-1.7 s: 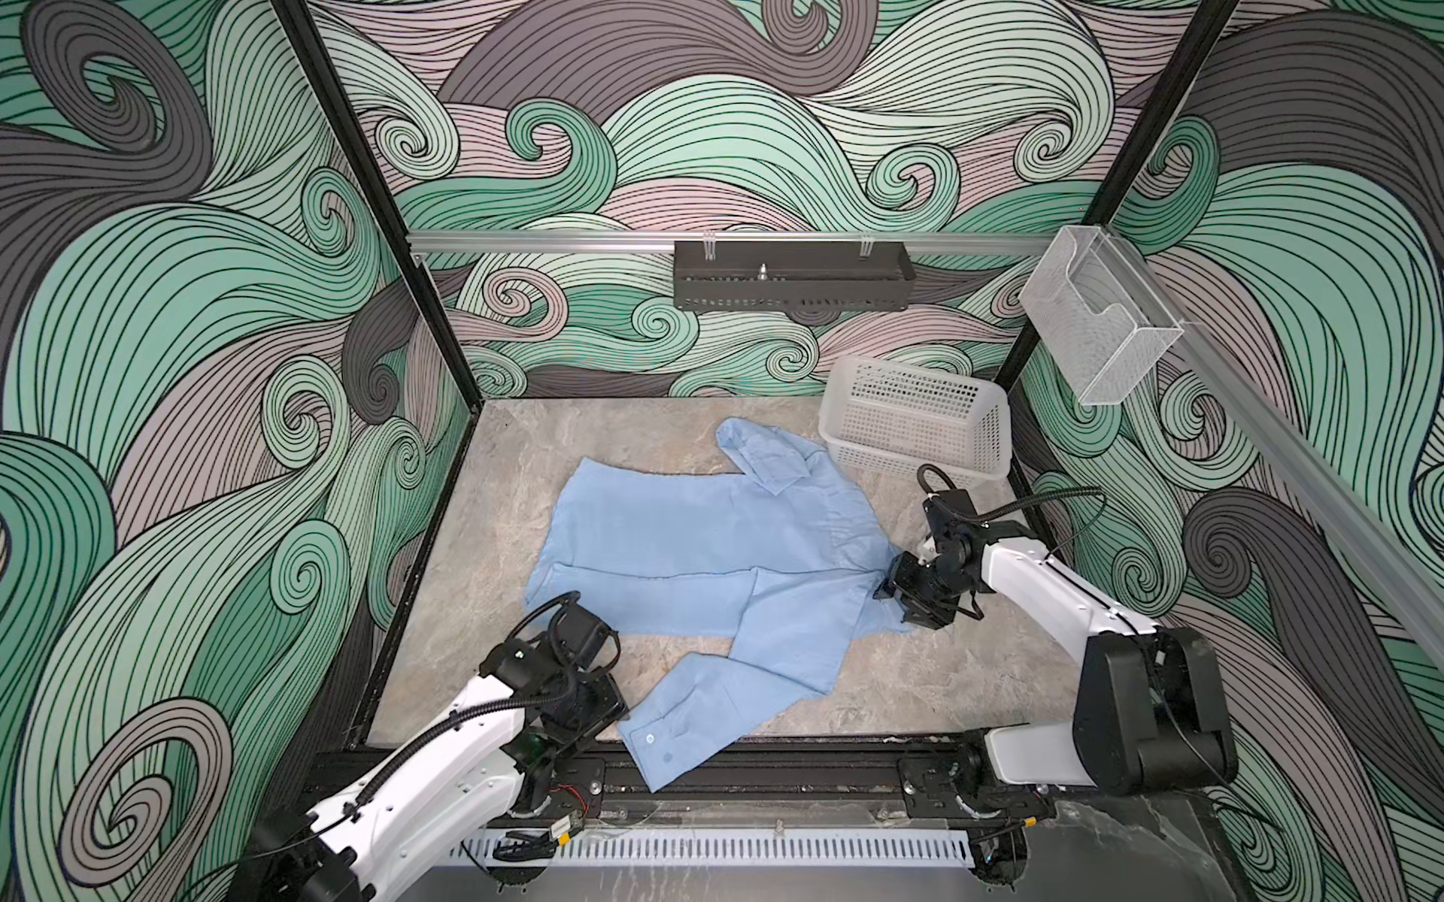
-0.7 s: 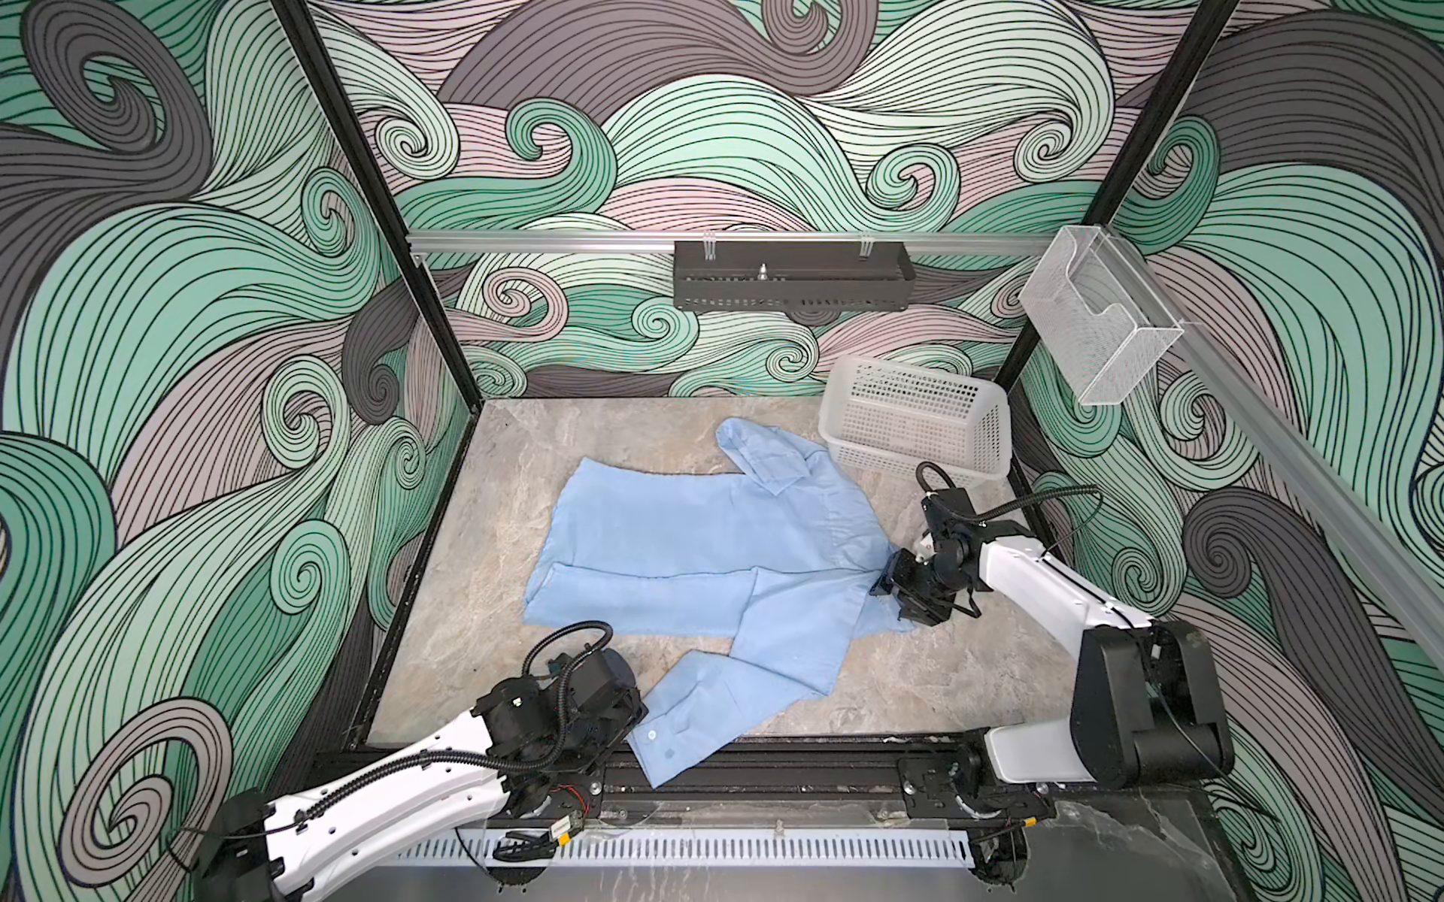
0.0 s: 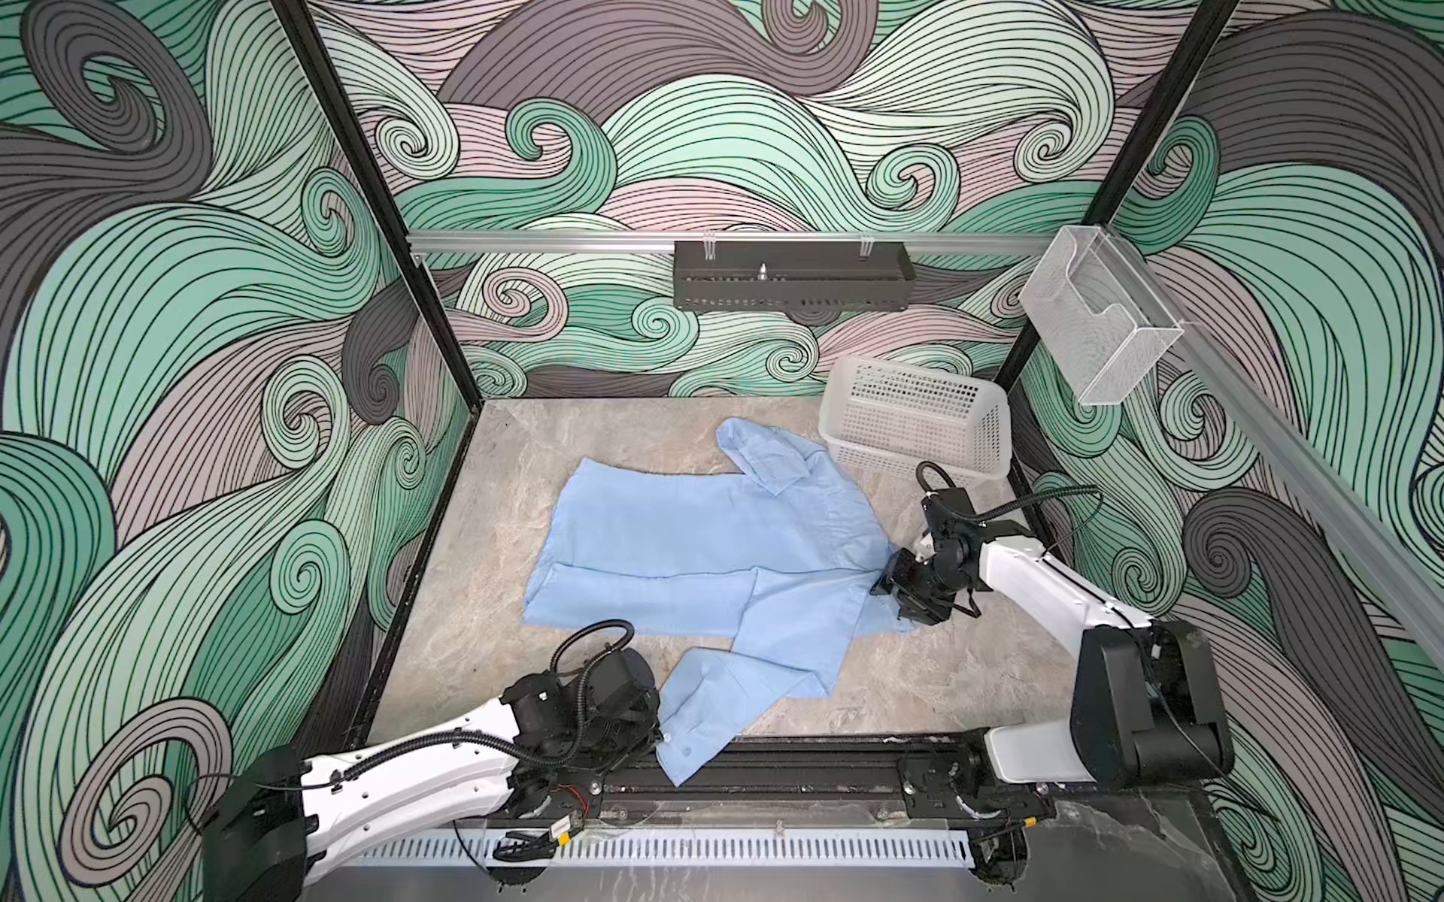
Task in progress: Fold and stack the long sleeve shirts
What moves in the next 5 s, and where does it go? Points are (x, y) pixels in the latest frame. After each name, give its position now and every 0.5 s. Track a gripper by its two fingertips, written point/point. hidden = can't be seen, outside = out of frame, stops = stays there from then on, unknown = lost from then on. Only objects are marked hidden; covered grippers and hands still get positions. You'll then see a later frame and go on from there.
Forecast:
left gripper: (659, 740)/(663, 733) (623, 667)/(630, 660) (608, 577)/(615, 571) (591, 547)/(597, 540) (568, 553)/(575, 547) (555, 570)/(564, 566) (545, 587)/(554, 582) (543, 589)/(552, 585) (524, 576)/(557, 570) (546, 592)/(591, 579) (567, 643)/(608, 625)
right gripper: (871, 593)/(902, 618) (869, 596)/(901, 619) (874, 602)/(899, 622) (882, 612)/(900, 626) (888, 620)/(903, 631) (895, 621)/(908, 631) (899, 623)/(913, 632) (903, 625)/(917, 634) (902, 598)/(926, 616) (864, 584)/(891, 602) (848, 607)/(871, 622)

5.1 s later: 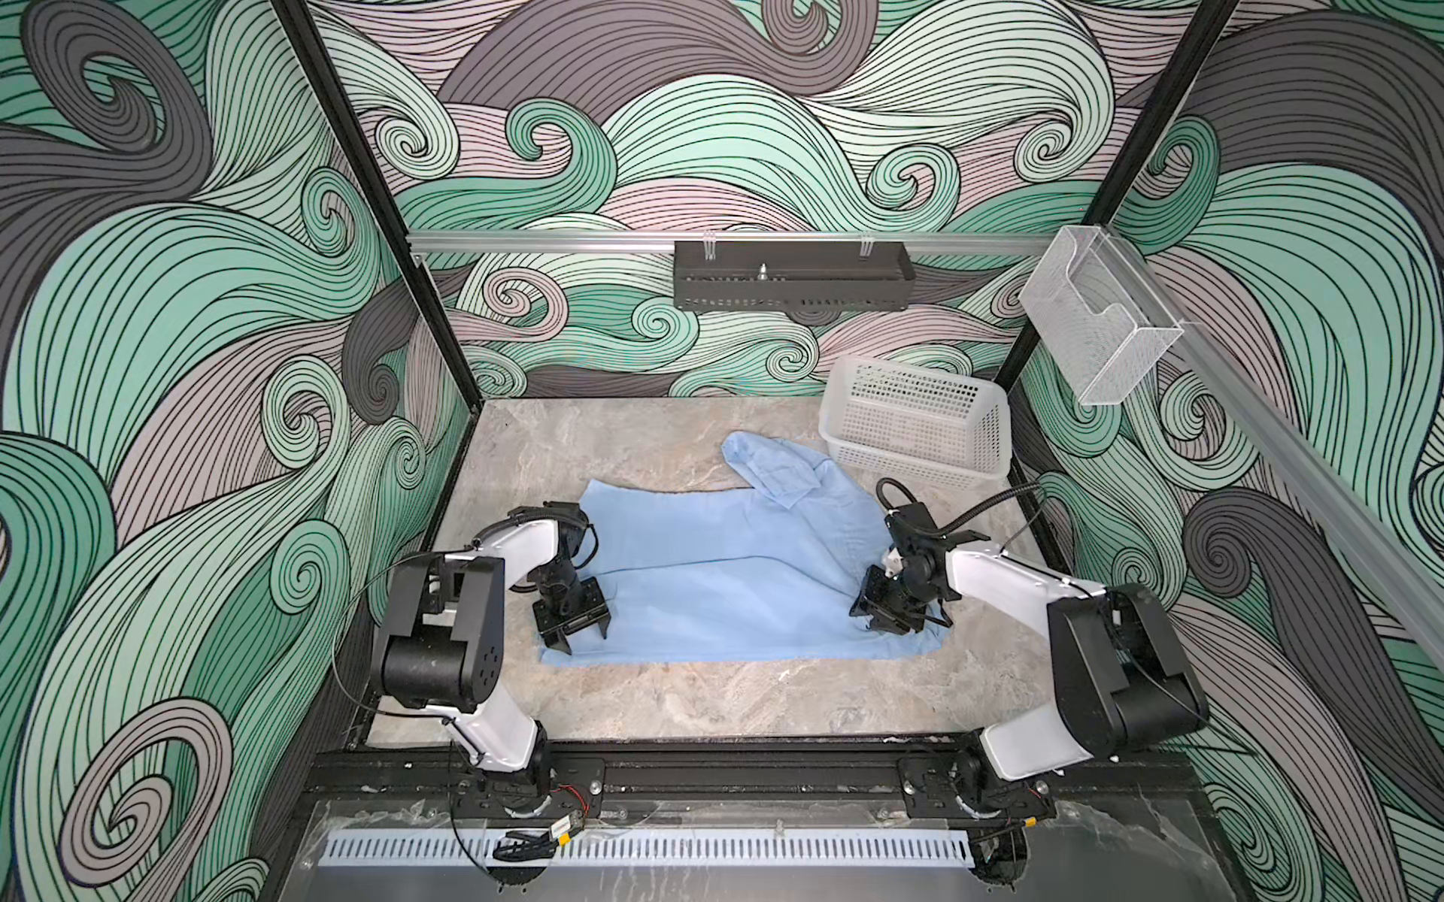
light blue long sleeve shirt: (738, 568) (760, 591) (760, 591) (760, 591) (760, 591) (760, 591) (760, 591) (760, 589) (760, 584) (760, 591) (772, 600)
left gripper: (566, 654)/(607, 636) (566, 613)/(611, 586) (578, 480)/(623, 465) (586, 486)/(628, 472) (598, 493)/(628, 483) (611, 500)/(626, 496) (618, 503)/(625, 501) (616, 505)/(623, 503) (602, 501)/(609, 498) (589, 514)/(598, 510) (587, 532)/(593, 525)
right gripper: (851, 613)/(873, 629) (878, 609)/(907, 627) (871, 501)/(887, 512) (860, 479)/(880, 489) (847, 482)/(868, 493) (832, 494)/(856, 506) (830, 500)/(847, 510) (835, 487)/(844, 494) (882, 458)/(887, 467) (950, 543)/(957, 552) (1006, 607)/(1011, 616)

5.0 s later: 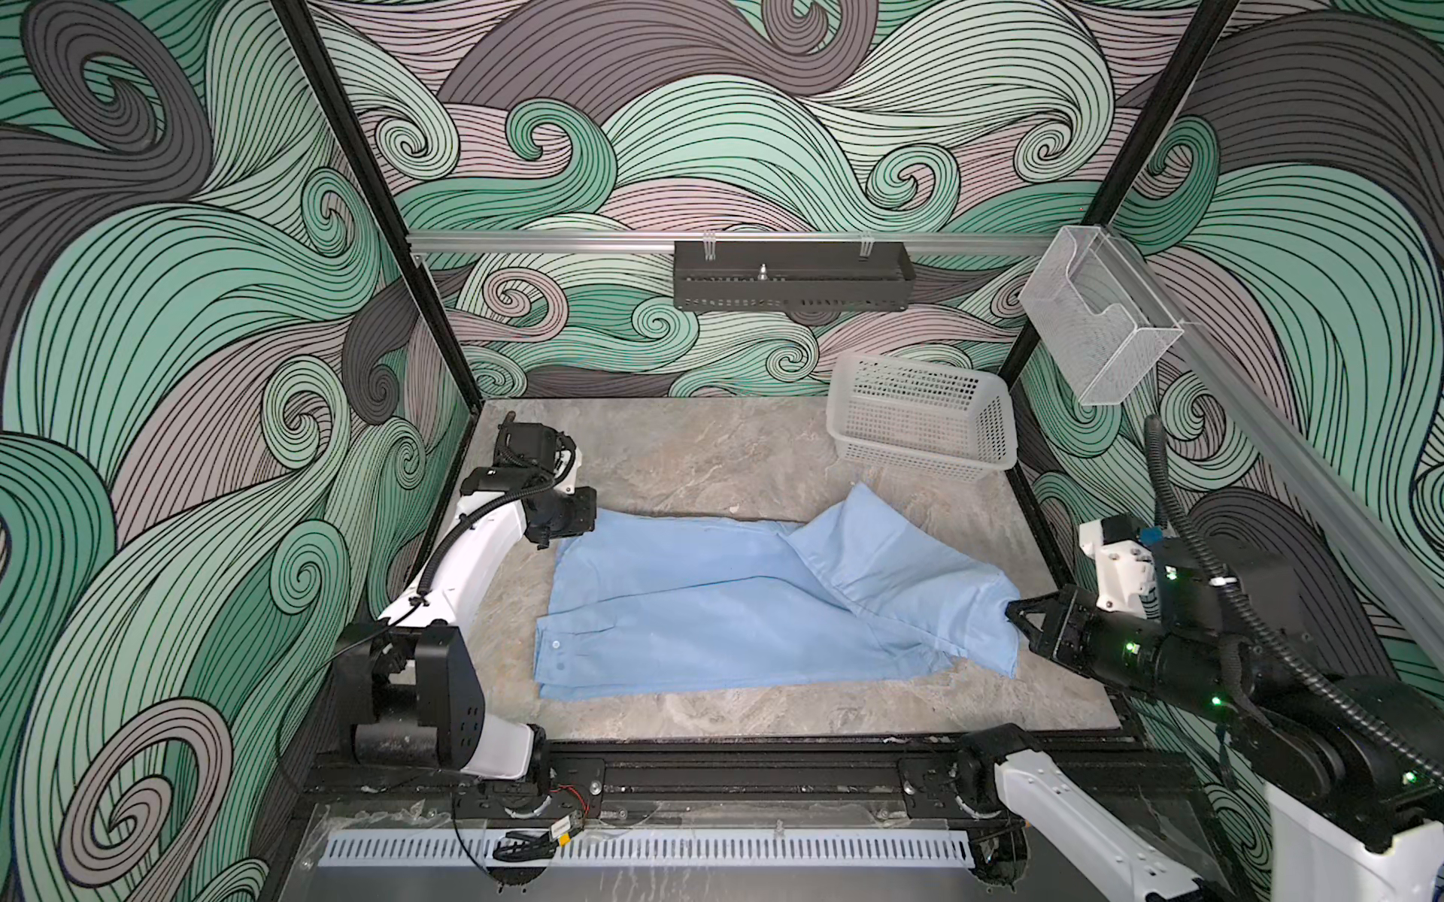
light blue long sleeve shirt: (772, 600) (785, 607) (794, 602) (778, 615) (770, 623) (764, 623) (742, 620) stops
left gripper: (587, 532)/(593, 525) (596, 568)/(602, 561) (591, 575)/(598, 568) (591, 583)/(600, 578) (574, 616)/(602, 609) (563, 618)/(608, 604) (578, 573)/(602, 559) (570, 576)/(591, 561) (562, 579)/(580, 563) (573, 575)/(597, 559) (586, 571)/(616, 553)
right gripper: (1006, 607)/(1011, 616) (1031, 586)/(1036, 595) (1065, 555)/(1069, 564) (1047, 592)/(1052, 601) (1029, 616)/(1034, 625) (1009, 607)/(1013, 617) (925, 528)/(930, 537) (762, 529)/(768, 537) (649, 550)/(658, 556) (691, 537)/(704, 546) (741, 520)/(757, 531)

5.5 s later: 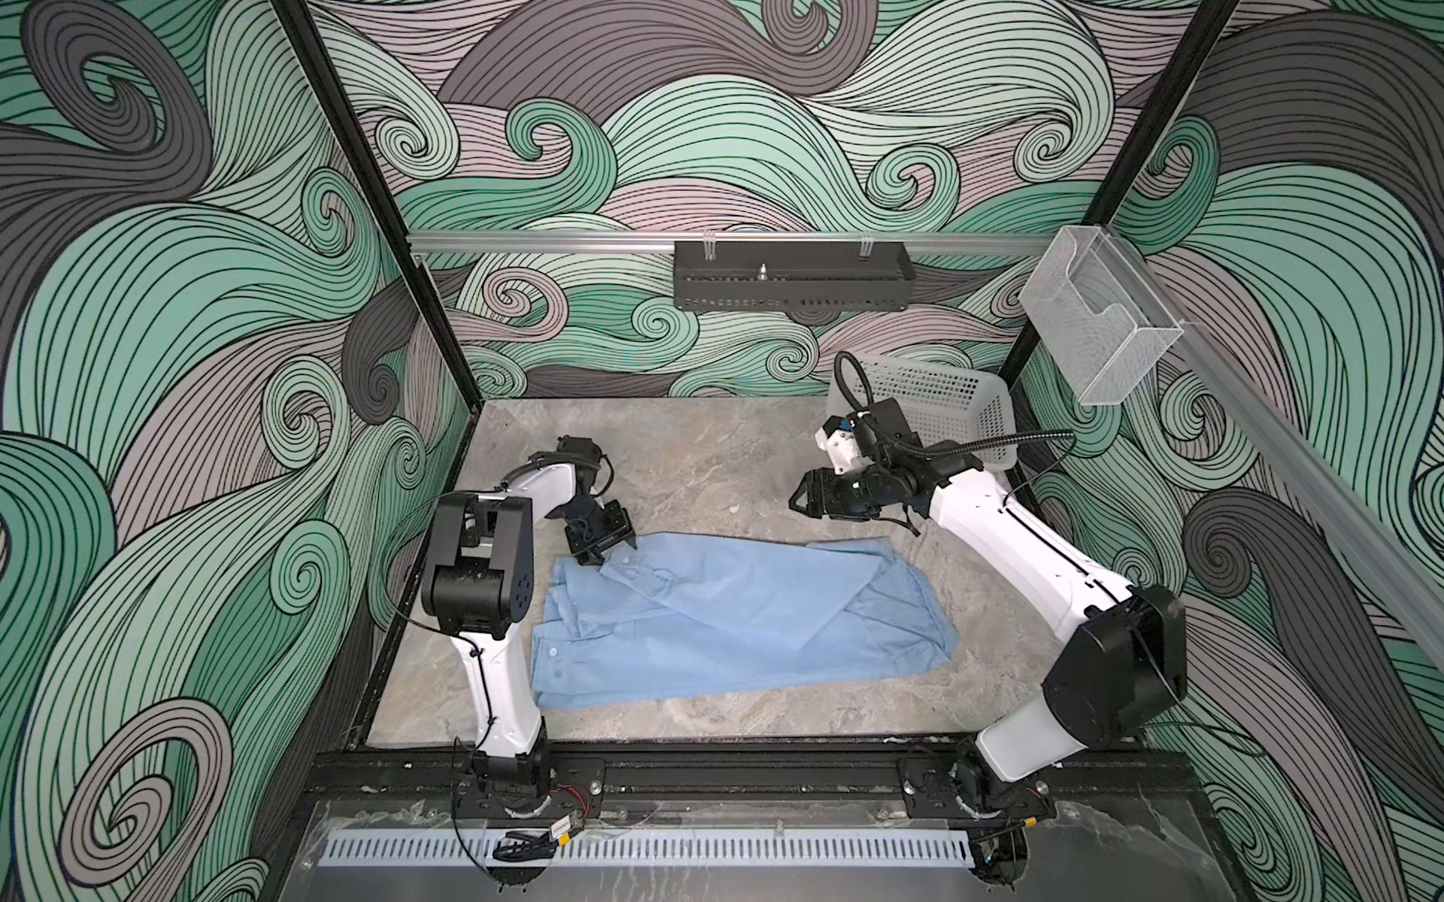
light blue long sleeve shirt: (733, 616) (732, 612) (734, 619) (736, 622) (736, 621) (736, 621) (736, 622) (736, 622) (736, 622) (717, 616) (693, 605)
left gripper: (598, 566)/(634, 548) (632, 530)/(648, 523) (699, 595)/(706, 589) (714, 618)/(719, 611) (656, 594)/(662, 586) (600, 595)/(608, 587) (575, 612)/(593, 601) (571, 599)/(603, 580) (598, 598)/(640, 583) (590, 631)/(629, 610) (590, 643)/(632, 608)
right gripper: (790, 503)/(810, 516) (824, 505)/(846, 518) (841, 507)/(865, 520) (849, 537)/(877, 545) (858, 559)/(886, 565) (862, 560)/(889, 567) (861, 539)/(889, 548) (858, 549)/(890, 563) (859, 593)/(891, 610) (833, 581)/(870, 595) (786, 526)/(823, 533)

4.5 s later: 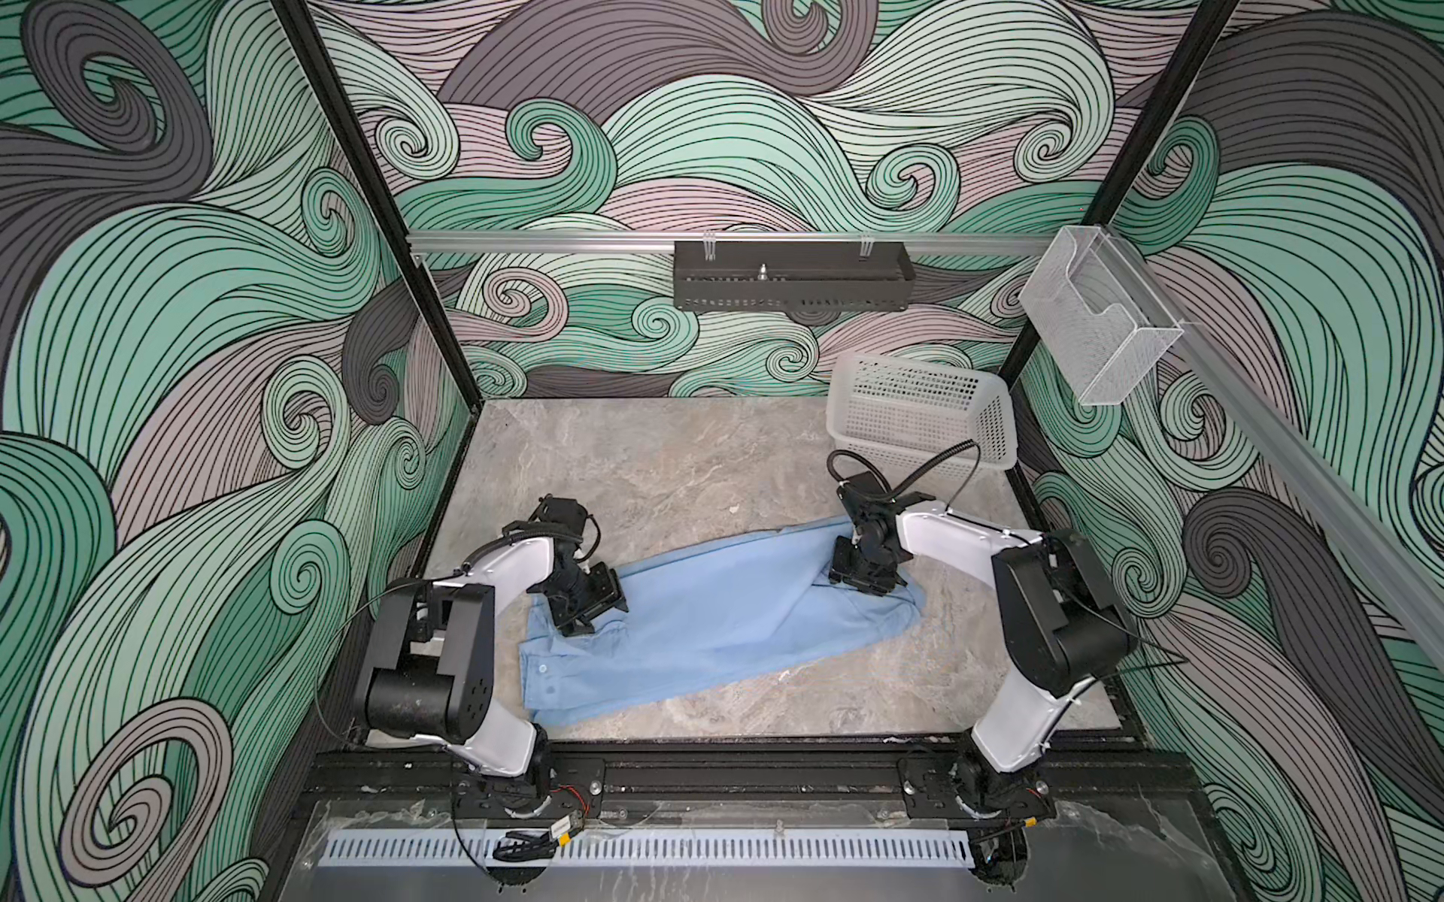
light blue long sleeve shirt: (715, 616) (692, 604) (681, 600) (679, 601) (699, 590) (717, 576) (720, 571) stops
left gripper: (589, 634)/(627, 611) (591, 644)/(632, 608) (584, 593)/(633, 560) (583, 601)/(633, 576) (627, 625)/(669, 597) (654, 618)/(690, 585) (645, 624)/(678, 594) (643, 674)/(670, 650) (638, 691)/(664, 665) (634, 698)/(661, 668) (631, 706)/(658, 671)
right gripper: (830, 580)/(869, 593) (783, 522)/(820, 529) (790, 530)/(826, 539) (784, 536)/(819, 549) (757, 497)/(790, 507) (751, 461)/(781, 467) (753, 489)/(784, 495) (719, 566)/(751, 568) (729, 597)/(758, 602) (764, 621)/(789, 632) (798, 644)/(820, 662)

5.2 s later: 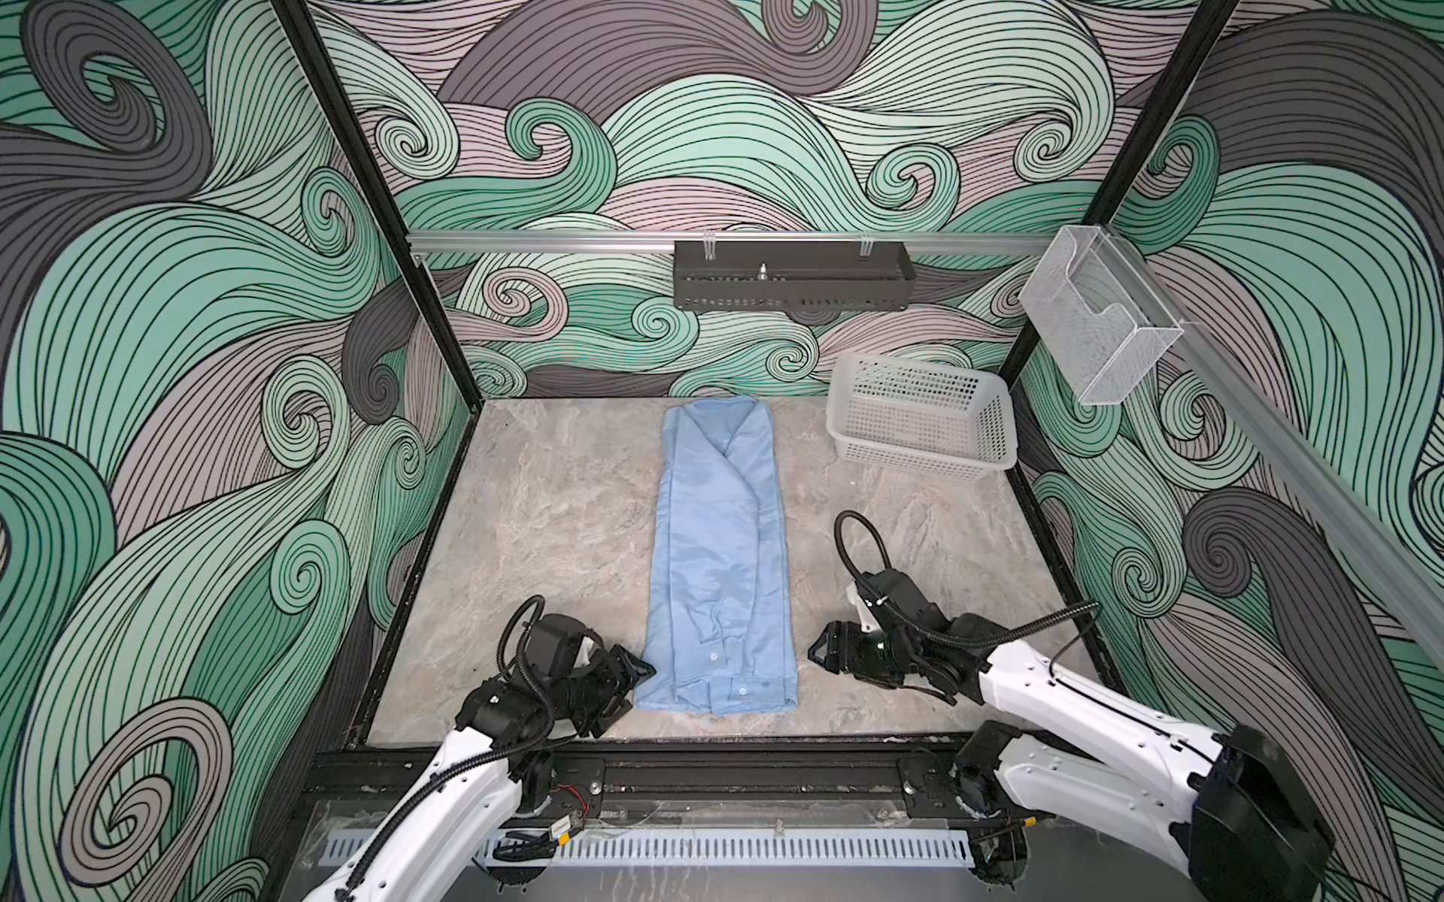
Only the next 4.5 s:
light blue long sleeve shirt: (720, 564) (721, 563) (722, 562) (722, 563) (730, 584) (734, 565) (731, 521) (729, 513) stops
left gripper: (629, 708)/(657, 672) (639, 701)/(660, 676) (649, 693)/(663, 680) (654, 686)/(663, 678) (662, 701)/(669, 694) (681, 650)/(688, 645) (694, 546)/(701, 541) (678, 513)/(685, 508) (670, 506)/(683, 486) (657, 515)/(677, 486)
right gripper: (810, 652)/(830, 672) (787, 661)/(813, 681) (764, 671)/(796, 691) (765, 675)/(782, 686) (783, 697)/(791, 704) (786, 638)/(791, 644) (760, 545)/(767, 549) (756, 504)/(765, 510) (757, 486)/(775, 507) (765, 475)/(789, 502)

